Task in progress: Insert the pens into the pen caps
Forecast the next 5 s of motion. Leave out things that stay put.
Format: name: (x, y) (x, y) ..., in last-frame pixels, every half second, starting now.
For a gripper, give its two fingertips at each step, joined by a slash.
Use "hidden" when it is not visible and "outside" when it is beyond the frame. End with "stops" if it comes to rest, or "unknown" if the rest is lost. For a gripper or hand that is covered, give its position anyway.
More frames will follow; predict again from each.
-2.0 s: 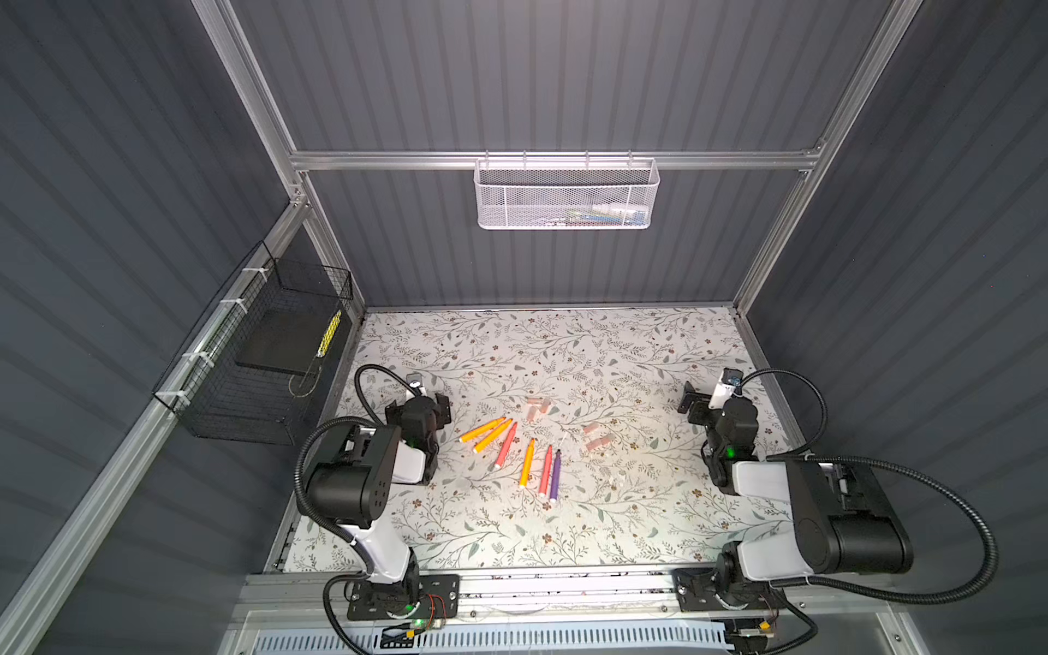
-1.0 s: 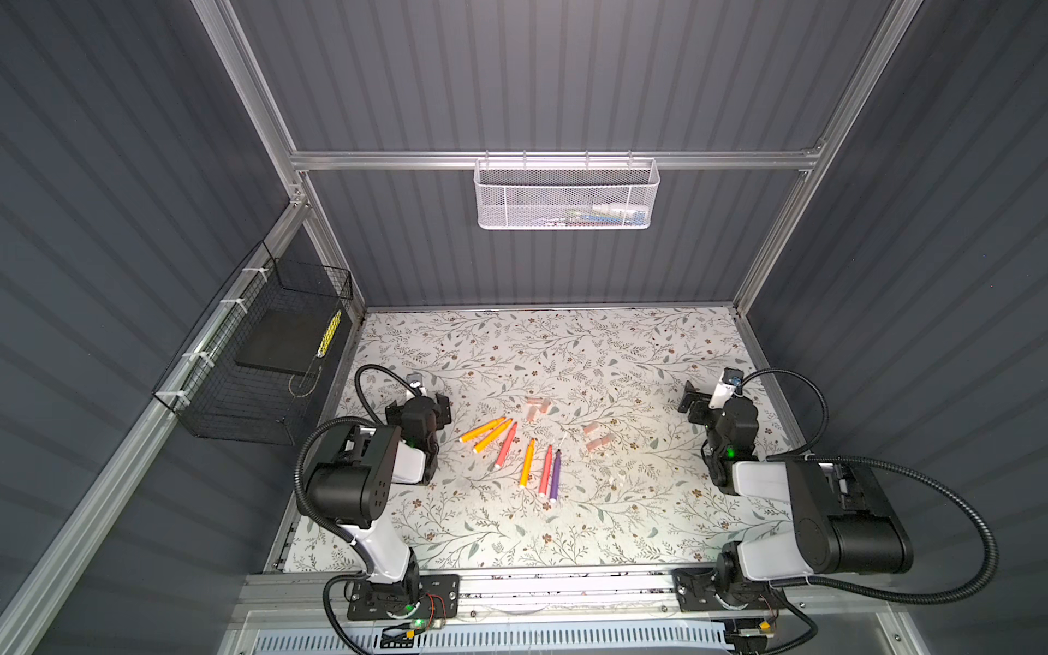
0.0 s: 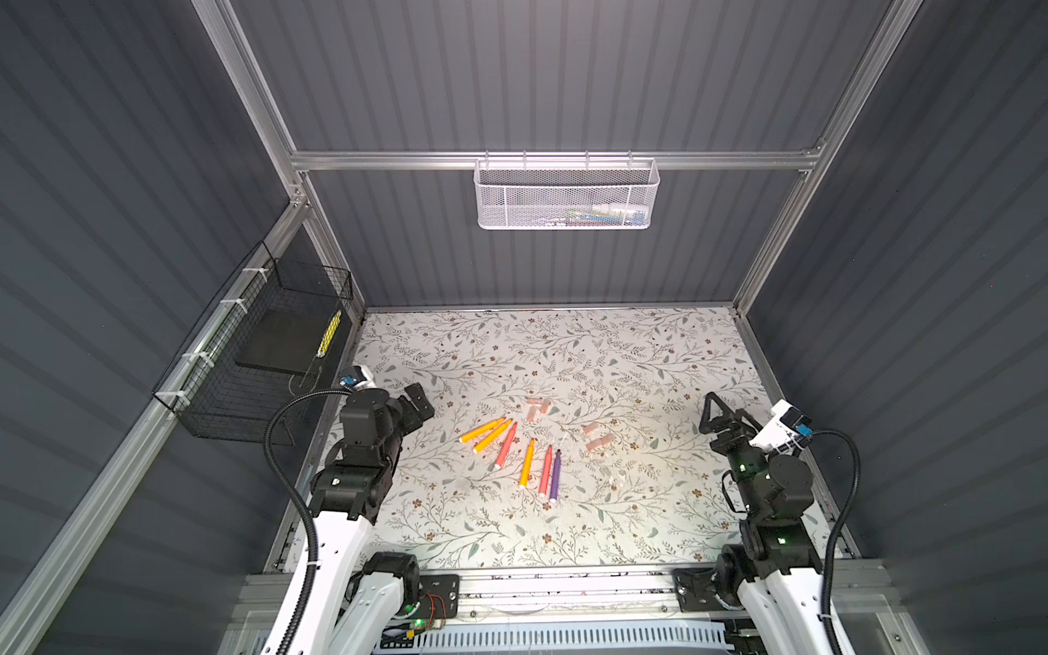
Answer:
purple pen: (555, 475) (555, 475) (555, 475) (555, 475) (555, 475) hidden hidden hidden hidden hidden (578, 422)
robot's left gripper: (376, 408)/(418, 385) (375, 432)/(415, 408) (432, 442)/(465, 428) (457, 465)/(489, 454) (495, 489)/(529, 492) (548, 490)/(577, 499) (547, 492)/(572, 499) (549, 491)/(566, 496) (554, 492)/(560, 494) (554, 483)/(560, 485) (563, 431)/(569, 432)
robot's right gripper: (711, 394)/(739, 410) (690, 398)/(709, 410) (643, 401)/(652, 413) (632, 401)/(645, 419) (626, 400)/(642, 419) (652, 403)/(673, 416) (652, 404)/(678, 417) (652, 404)/(678, 417) (653, 403)/(680, 416) (656, 404)/(682, 418) (646, 404)/(670, 419)

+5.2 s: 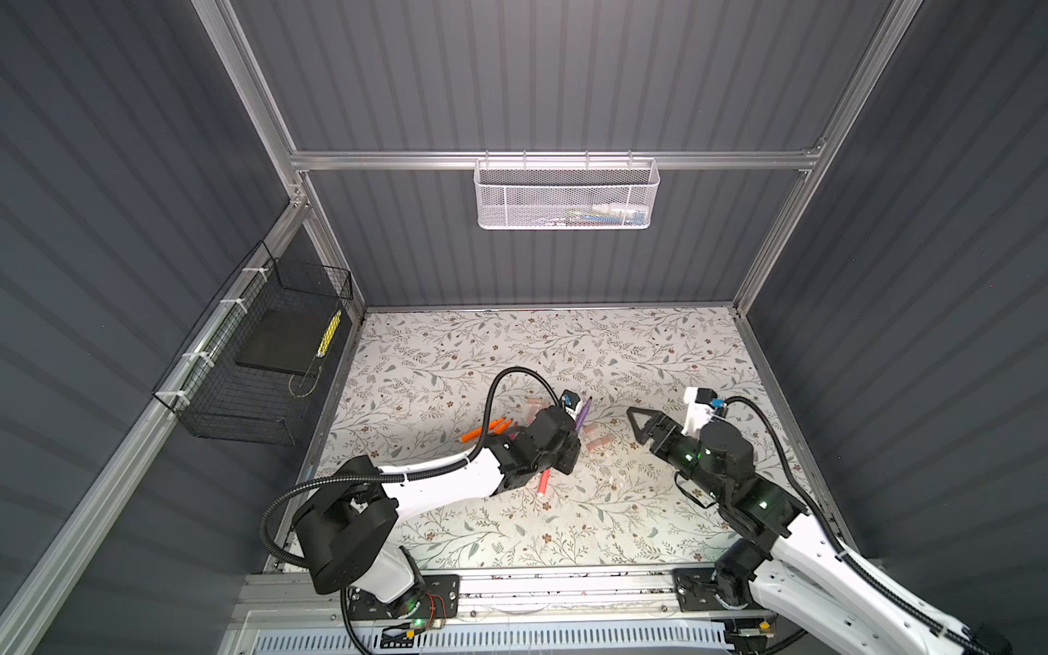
purple pen: (578, 422) (576, 421) (582, 425) (586, 430) (586, 432) (584, 432) (576, 432) (570, 430) (557, 424) (545, 418) (548, 419)
robot's left gripper: (569, 437)/(574, 440) (570, 431)/(575, 435) (576, 435)/(581, 439) (583, 441)/(587, 445) (583, 442)/(588, 446) (579, 439)/(589, 449) (576, 440)/(585, 449) (575, 439)/(580, 443) (546, 421)/(552, 423) stops
robot's right gripper: (630, 409)/(651, 422) (585, 401)/(607, 417) (609, 415)/(628, 424) (584, 412)/(602, 418) (588, 410)/(595, 413) (582, 418)/(586, 419) (564, 422)/(568, 423) (561, 422)/(567, 424) (593, 411)/(617, 421) (619, 439)/(636, 445) (608, 429)/(629, 436)

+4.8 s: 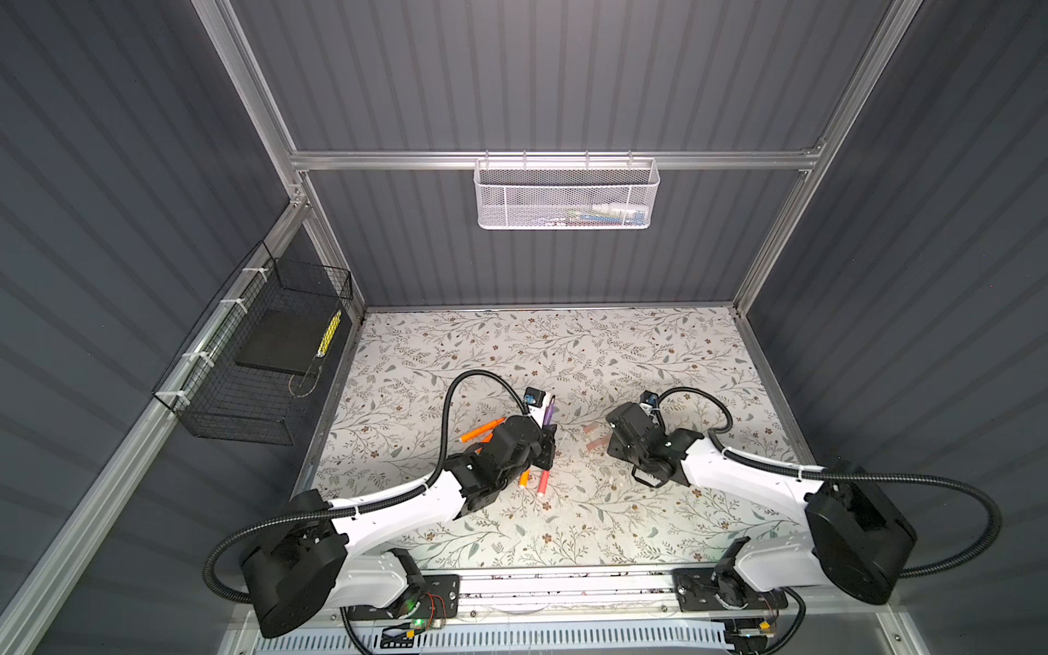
robot's right gripper: (614, 437)/(634, 444) (601, 425)/(621, 431) (604, 431)/(618, 435) (602, 431)/(620, 436) (600, 435)/(616, 439) (602, 438)/(613, 441) (605, 436)/(621, 440) (610, 430)/(625, 434) (607, 430)/(620, 434) (609, 428)/(615, 429) (619, 424)/(625, 426)

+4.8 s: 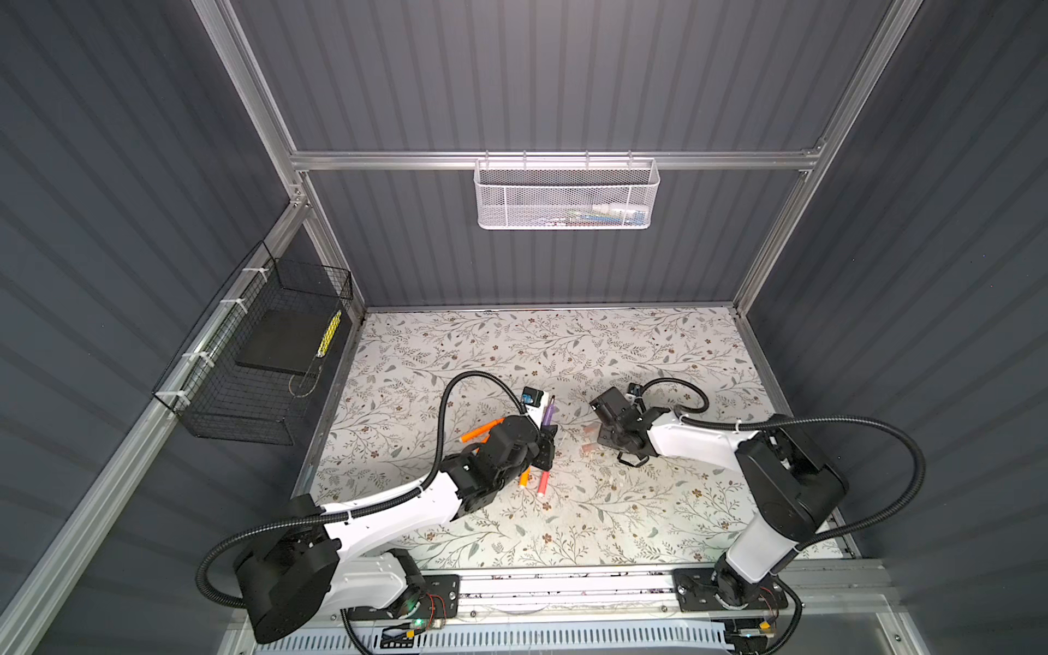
purple pen: (549, 419) (557, 424) (578, 442) (592, 452) (594, 449) (593, 446) (592, 443) (590, 442) (583, 438) (577, 450) (574, 454)
translucent pink pen cap: hidden hidden hidden (608, 418) (606, 417) (604, 416) (602, 416) (598, 418) (594, 418) (590, 432) (587, 437)
robot's left gripper: (551, 427)/(557, 429) (554, 426)/(560, 427) (590, 462)/(595, 465) (600, 463)/(605, 466) (604, 461)/(609, 464) (604, 459)/(609, 462) (602, 452)/(607, 454) (601, 450)/(606, 453) (594, 443)/(598, 447) (584, 459)/(588, 464) (581, 463)/(585, 468)
robot's right gripper: (614, 432)/(620, 434) (628, 417)/(633, 420) (636, 413)/(640, 414) (618, 411)/(621, 412) (610, 408)/(613, 409) (606, 406)/(609, 407) (602, 412)/(604, 412) (599, 411)/(601, 411) (600, 420)/(609, 416) (609, 419)/(624, 415) (584, 416)/(593, 414)

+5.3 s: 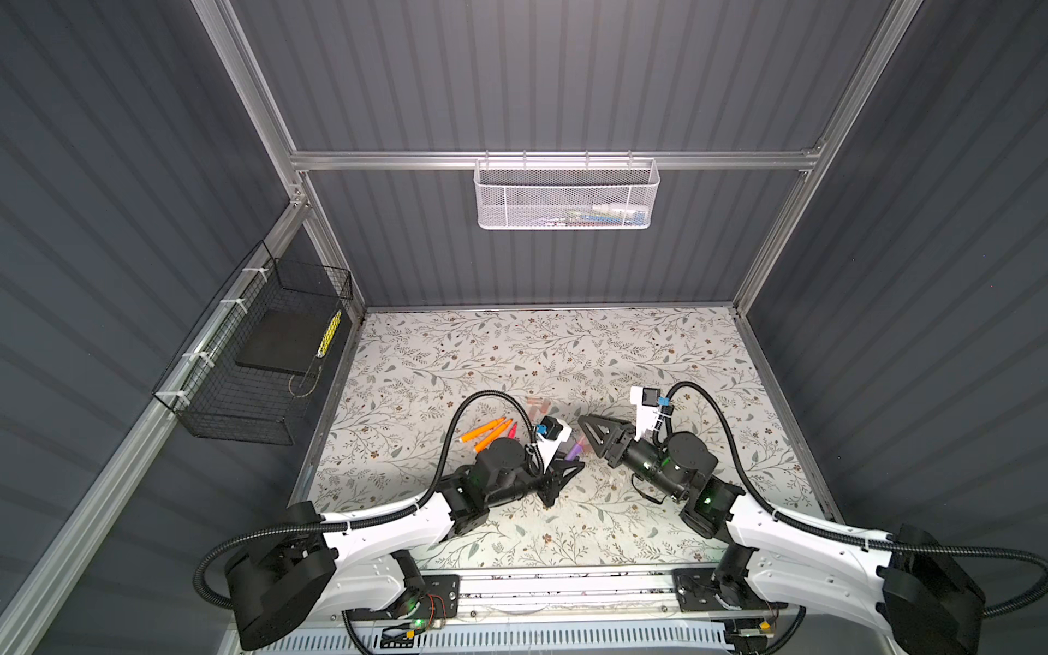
purple pen: (571, 454) (571, 451) (572, 447) (571, 444) (545, 420) (513, 382) hidden hidden hidden hidden hidden
translucent pink pen cap: (585, 437) (583, 435) (585, 431) (584, 430) (557, 402) (521, 360) hidden hidden hidden hidden hidden
robot's left gripper: (580, 461)/(584, 466) (578, 459)/(582, 464) (582, 447)/(586, 452) (574, 447)/(578, 451) (574, 445)/(577, 449) (496, 393)/(502, 394) (461, 409)/(468, 408) (449, 417)/(455, 416) (449, 415)/(455, 413) (454, 408)/(459, 406) (456, 404)/(462, 402)
robot's right gripper: (579, 419)/(588, 417) (575, 420)/(577, 420) (583, 412)/(585, 411) (578, 416)/(580, 415) (578, 417)/(580, 417) (565, 428)/(581, 424) (563, 430)/(577, 429) (565, 432)/(579, 429) (565, 423)/(583, 424) (593, 422)/(611, 424) (612, 429)/(637, 431)

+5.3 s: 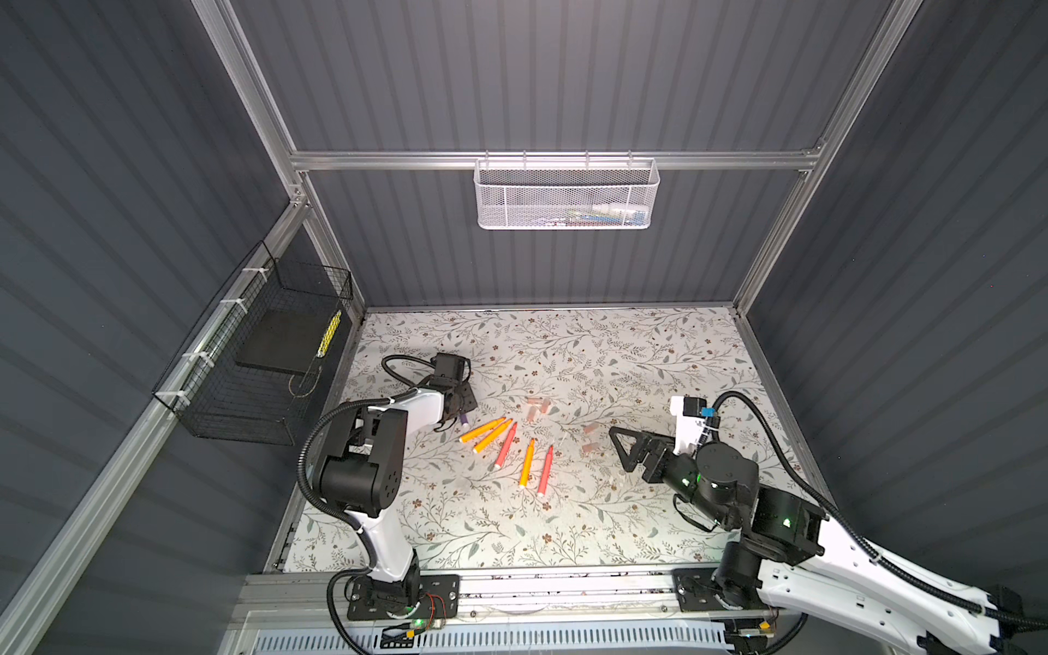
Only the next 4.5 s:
pink pen: (545, 470) (545, 470) (545, 470) hidden hidden hidden hidden hidden hidden (597, 440)
robot's left gripper: (453, 406)/(466, 400) (452, 390)/(471, 385) (515, 462)/(534, 467) (535, 483)/(555, 489) (537, 484)/(555, 490) (543, 486)/(551, 488) (542, 483)/(548, 484) (550, 464)/(556, 466) (571, 451)/(577, 454) (587, 459)/(593, 462)
robot's right gripper: (611, 428)/(640, 432) (619, 425)/(649, 431) (638, 421)/(673, 430) (638, 420)/(673, 431) (630, 423)/(667, 433) (633, 427)/(669, 437) (636, 434)/(673, 446) (630, 431)/(660, 443) (608, 430)/(627, 440) (594, 427)/(611, 437)

